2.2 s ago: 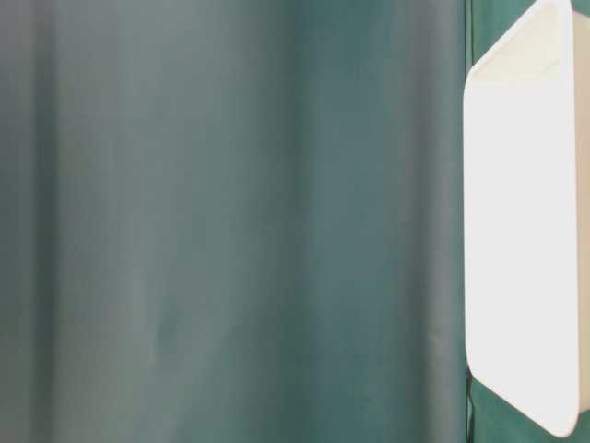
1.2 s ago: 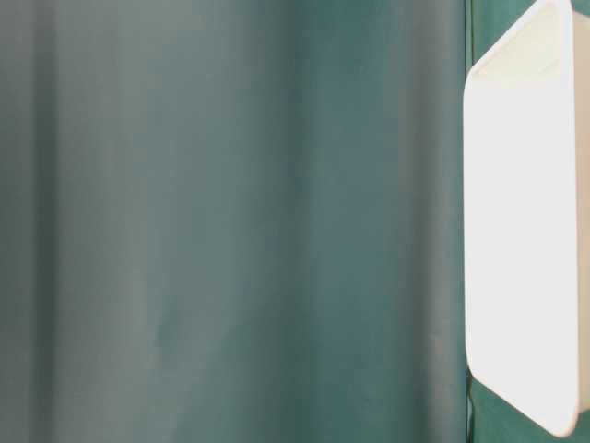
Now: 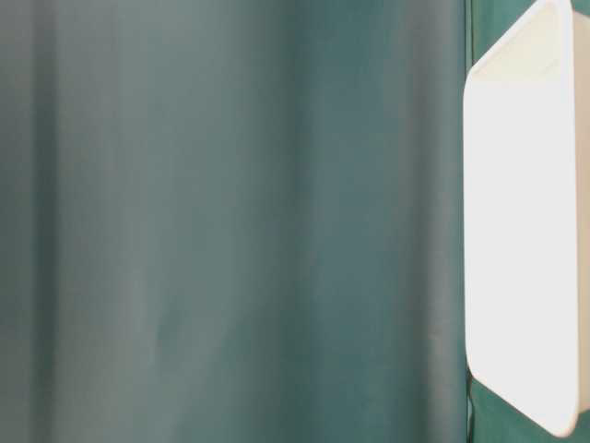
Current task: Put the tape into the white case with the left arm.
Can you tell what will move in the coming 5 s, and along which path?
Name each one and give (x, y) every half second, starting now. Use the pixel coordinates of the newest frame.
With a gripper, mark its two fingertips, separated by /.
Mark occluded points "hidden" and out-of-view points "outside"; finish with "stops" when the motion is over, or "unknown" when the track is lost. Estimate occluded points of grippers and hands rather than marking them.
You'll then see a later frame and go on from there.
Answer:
yellow tape roll: hidden hidden (535, 441) (468, 392) (480, 348) (485, 332) (495, 325) (512, 313) (522, 306) stops
robot's left gripper: outside outside outside (438, 390)/(446, 391) (454, 337)/(463, 335) (458, 331)/(467, 328) (446, 334)/(478, 323) (435, 354)/(466, 346) (418, 440)/outside outside outside

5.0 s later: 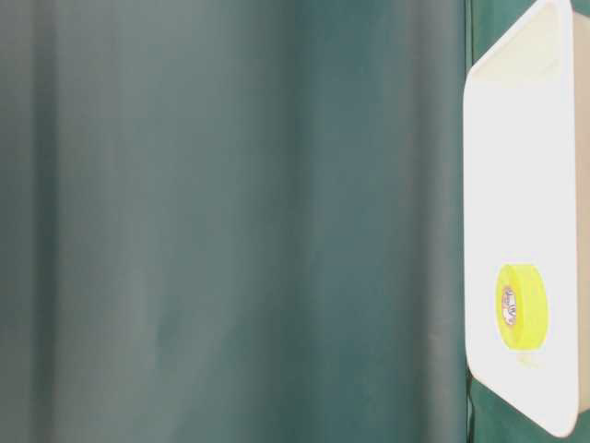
red tape roll: hidden hidden hidden hidden hidden hidden hidden hidden hidden (519, 379) (525, 332)
robot's left gripper: outside outside outside outside outside outside outside outside outside (489, 349)/(501, 357) (488, 302)/(499, 305)

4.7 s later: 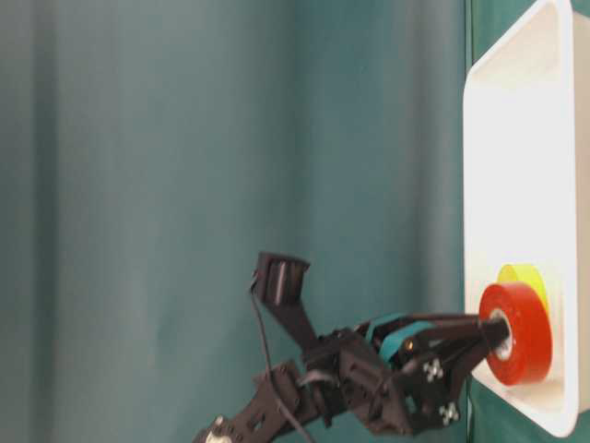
red tape roll: (515, 333) (532, 332) (549, 330) (551, 326) stops
robot's left gripper: (486, 318)/(498, 322) (489, 303)/(501, 306) (492, 313)/(523, 321) (469, 320)/(514, 333) (428, 351)/(469, 375) (398, 430)/outside outside outside outside outside outside

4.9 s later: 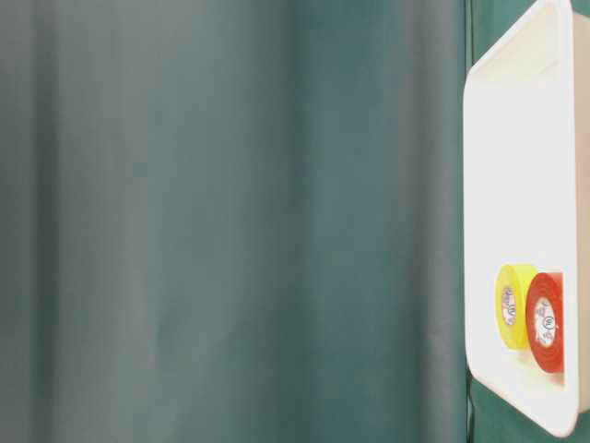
white tape roll: hidden hidden hidden hidden hidden hidden hidden hidden hidden (585, 88) (549, 121)
robot's left gripper: outside (508, 392)/outside (582, 289)/outside outside outside outside outside outside outside outside (508, 158)/(527, 163)

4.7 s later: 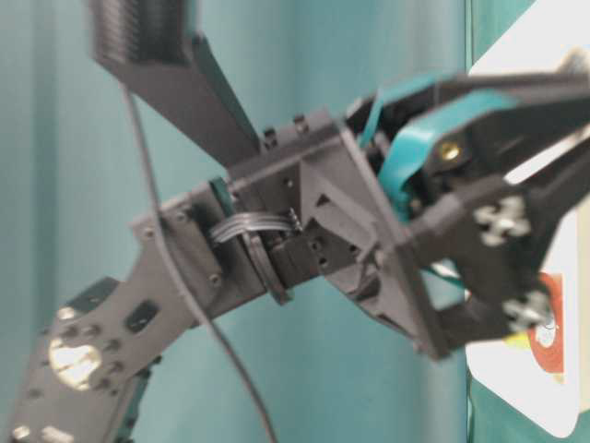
white tape roll: (585, 88) (525, 143) (465, 198) (460, 212) (468, 215) (520, 214) (522, 209) stops
robot's left gripper: outside (490, 178)/(507, 183) (455, 198)/(470, 201) (463, 211)/(478, 214) (470, 210)/(486, 212) (460, 215)/(506, 224) (417, 258)/(460, 275) (407, 337)/(452, 377) (413, 438)/outside outside outside

